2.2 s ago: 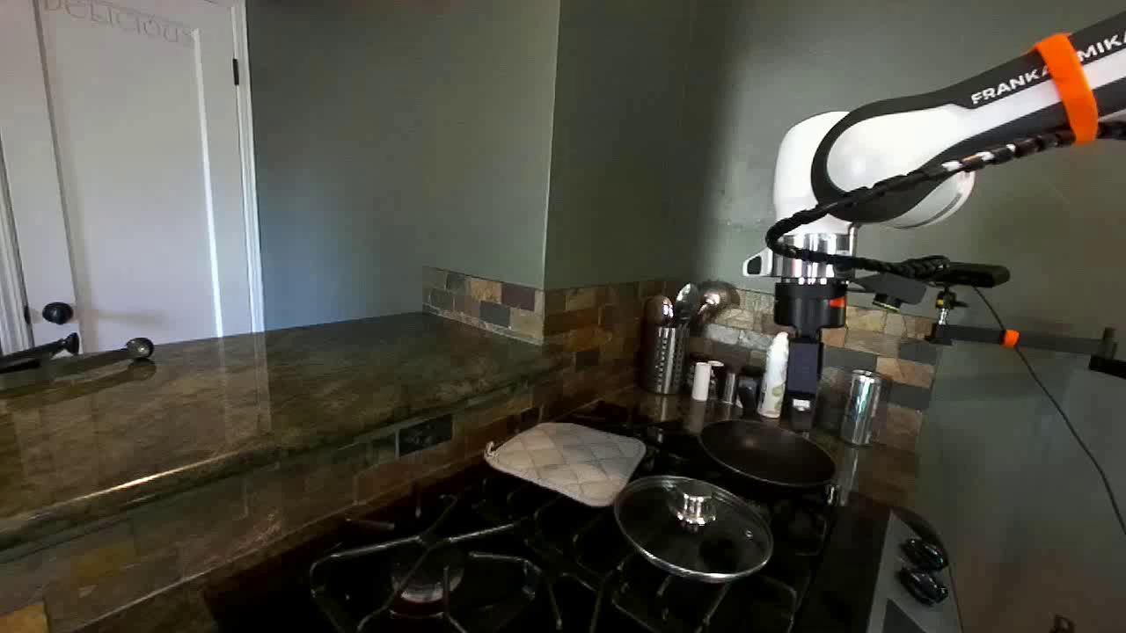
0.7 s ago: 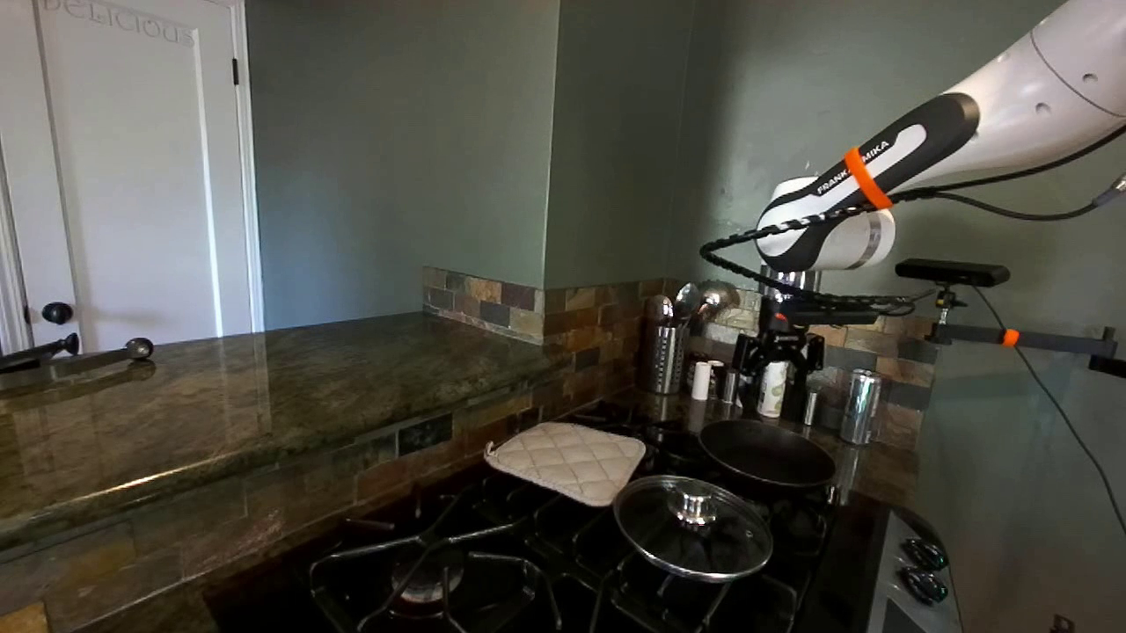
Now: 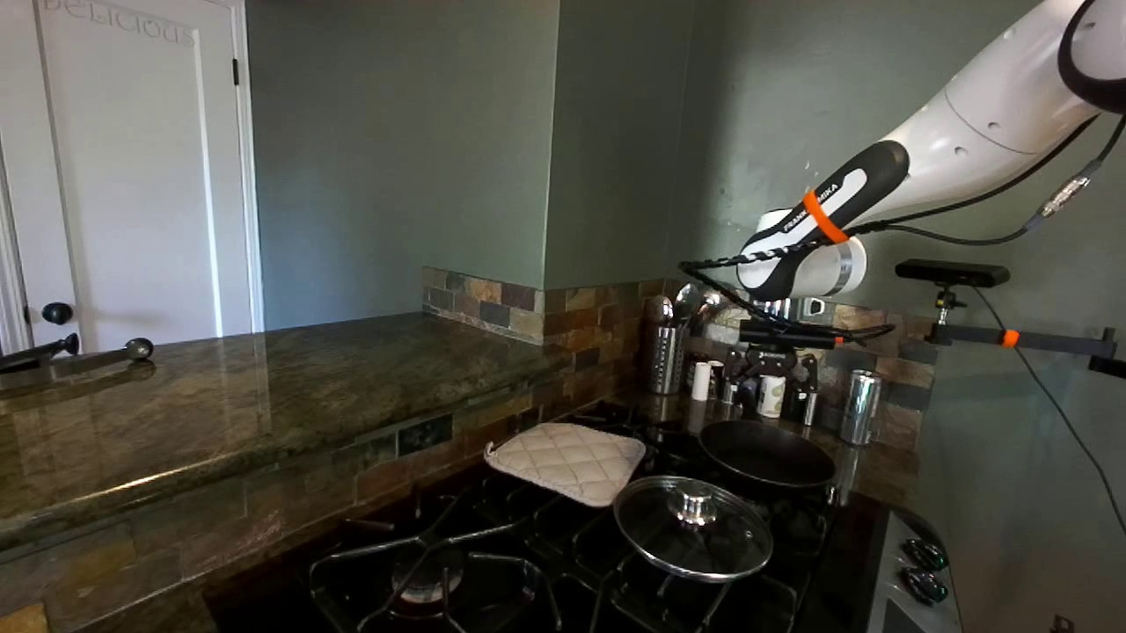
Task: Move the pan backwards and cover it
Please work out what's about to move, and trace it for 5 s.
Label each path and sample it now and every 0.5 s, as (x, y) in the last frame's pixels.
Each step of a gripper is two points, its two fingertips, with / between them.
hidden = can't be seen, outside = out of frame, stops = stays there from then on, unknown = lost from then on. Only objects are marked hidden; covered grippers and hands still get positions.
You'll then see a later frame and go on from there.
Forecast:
black frying pan: (767, 454) (767, 454) (767, 454) (767, 454) (761, 452) (752, 449) (739, 442) (708, 430) (685, 420) (665, 411) (651, 407)
gripper: (793, 410)/(742, 405) (779, 415)/(729, 410) (775, 421)/(725, 417) (767, 432)/(735, 429) (763, 433)/(737, 431) (762, 432)/(736, 430) (749, 421)/(725, 417) (731, 416)/(708, 411) (712, 408)/(692, 402) (697, 401)/(678, 395) (682, 399)/(664, 393)

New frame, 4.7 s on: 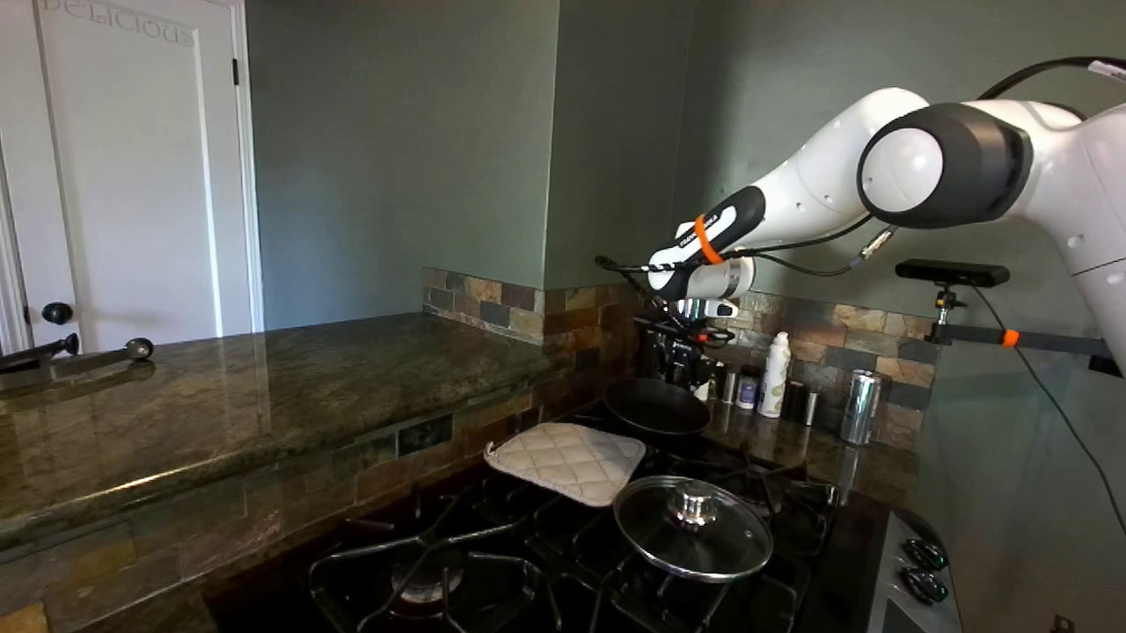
gripper: (690, 401)/(671, 394) (678, 399)/(659, 392) (674, 400)/(656, 393) (676, 404)/(648, 395) (678, 387)/(641, 375) (674, 354)/(631, 345) (683, 377)/(629, 372) (671, 423)/(620, 431) (660, 435)/(616, 450) (622, 412)/(577, 417) (612, 435)/(567, 443)

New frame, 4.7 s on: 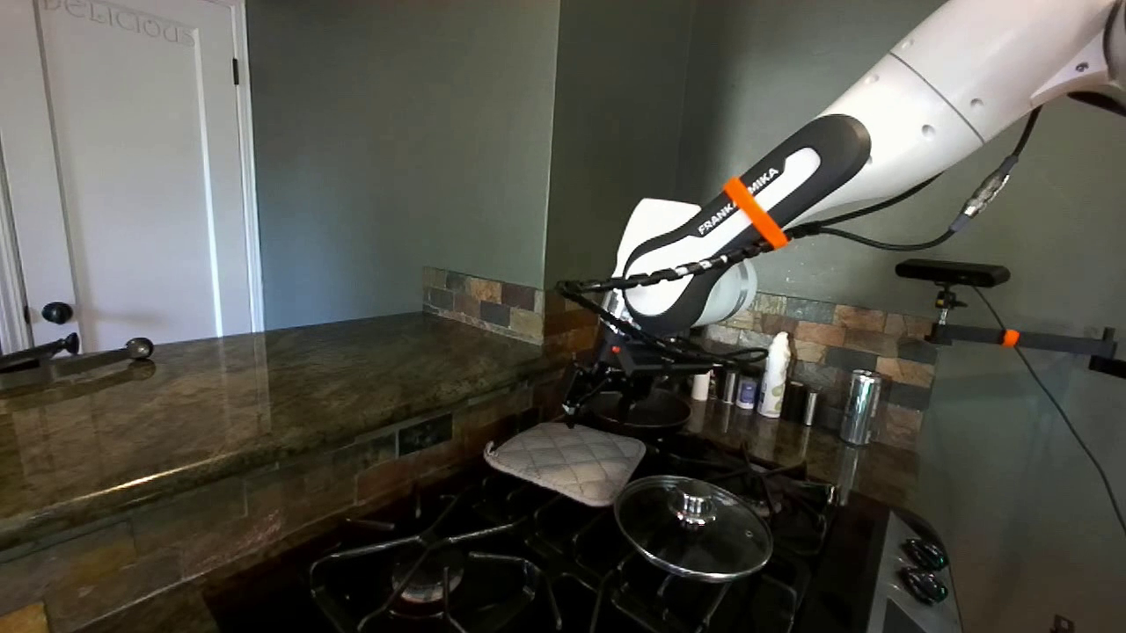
grey quilted pot holder: (566, 461) (566, 458) (566, 455) (565, 453) (572, 451) (606, 455) (641, 458) (667, 464) (676, 475) (686, 489) (692, 502)
gripper: (617, 422)/(571, 427) (606, 446)/(560, 455) (592, 458)/(555, 467) (586, 458)/(575, 460) (578, 457)/(572, 458) (608, 437)/(603, 438) (659, 435)/(653, 437) (692, 455)/(687, 457) (697, 463)/(691, 466) (707, 467)/(693, 474) (720, 456)/(683, 472)

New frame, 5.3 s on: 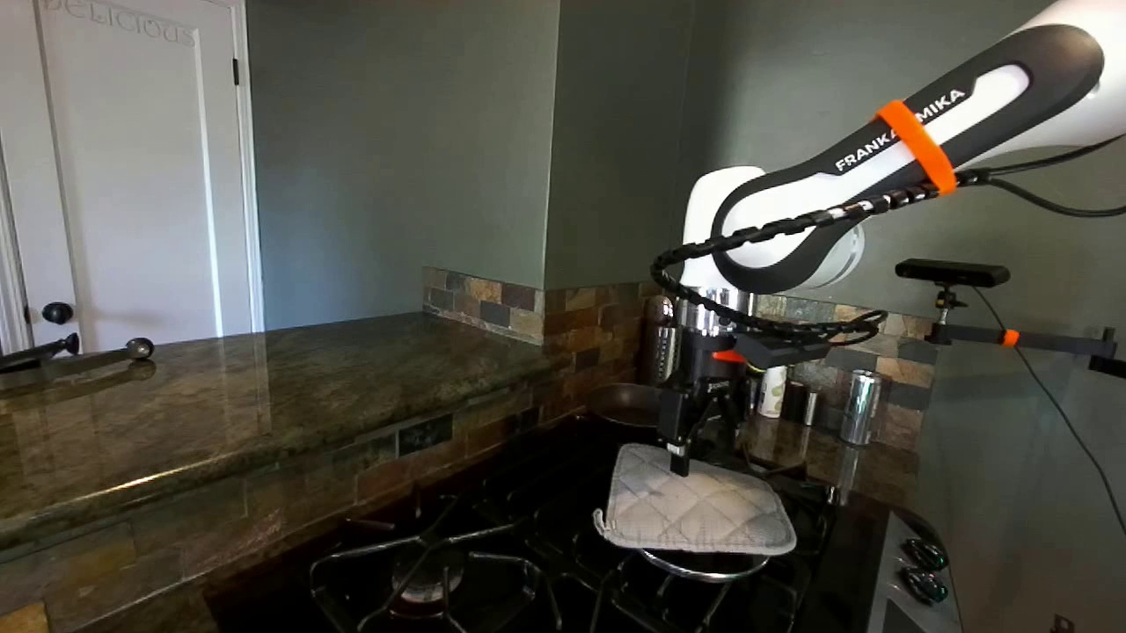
grey quilted pot holder: (693, 503) (693, 503) (693, 503) (689, 503) (684, 503) (683, 503) (683, 498) (678, 481) (669, 455) (658, 414) (649, 382)
glass lid with metal knob: (693, 526) (693, 526) (693, 526) (693, 526) (693, 527) (693, 527) (692, 523) (687, 506) (678, 480) (667, 438) (656, 403)
gripper: (724, 457)/(683, 474) (731, 472)/(690, 491) (713, 479)/(675, 495) (716, 482)/(673, 501) (708, 495)/(681, 508) (708, 495)/(681, 508) (708, 492)/(681, 504) (705, 477)/(677, 486) (696, 454)/(668, 461) (686, 416)/(659, 420) (681, 373)/(653, 373)

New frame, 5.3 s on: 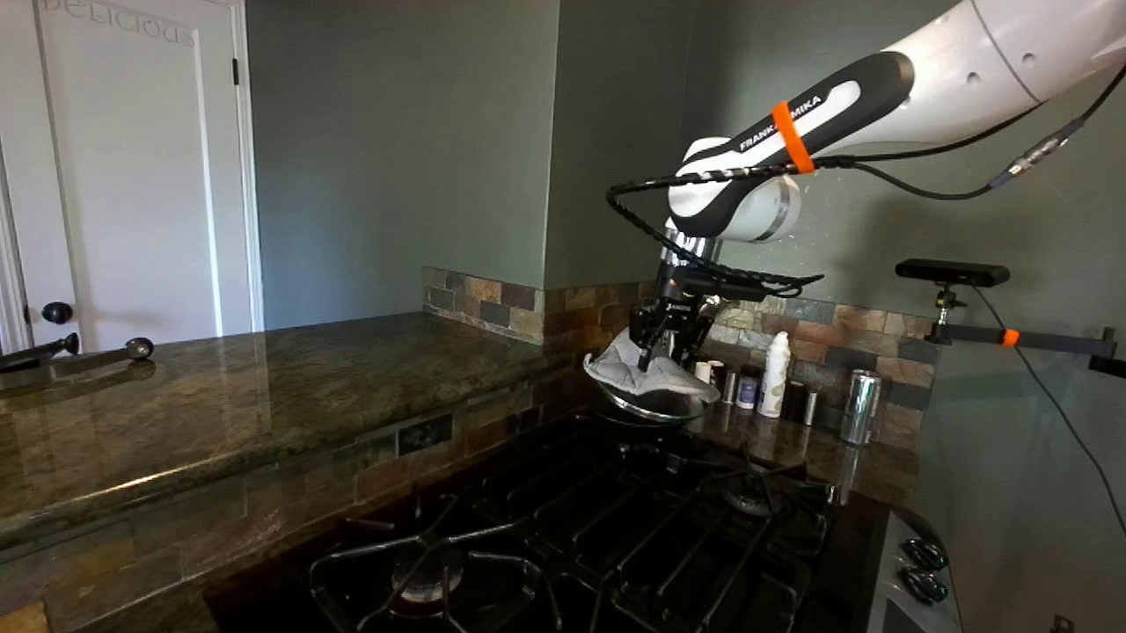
grey quilted pot holder: (646, 371) (628, 376) (627, 379) (628, 381) (628, 383) stops
gripper: (672, 372)/(645, 371) (648, 377)/(622, 375) (643, 376)/(617, 375) (644, 380)/(619, 379) (650, 382)/(625, 381) (649, 383)/(623, 382) (649, 385)/(624, 384) (653, 386)/(627, 385) (658, 383)/(622, 381) (661, 375)/(617, 372) (664, 373)/(620, 370)

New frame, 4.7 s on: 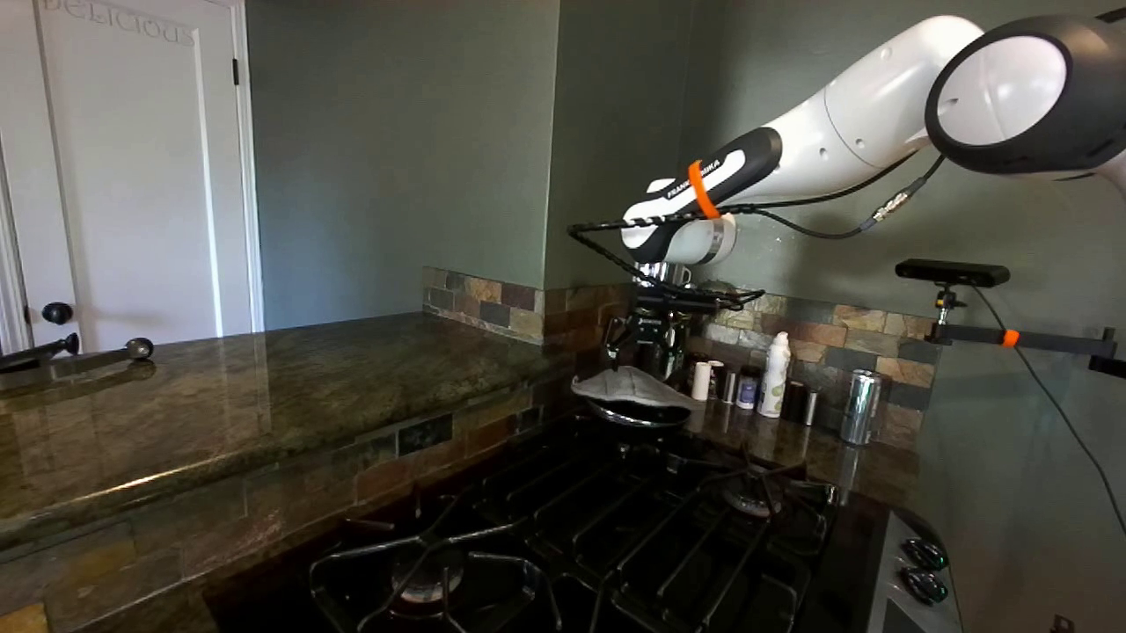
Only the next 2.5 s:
gripper: (662, 374)/(618, 372) (662, 375)/(622, 372) (662, 377)/(619, 374) (668, 351)/(624, 348) (710, 317)/(665, 316) (727, 313)/(682, 314)

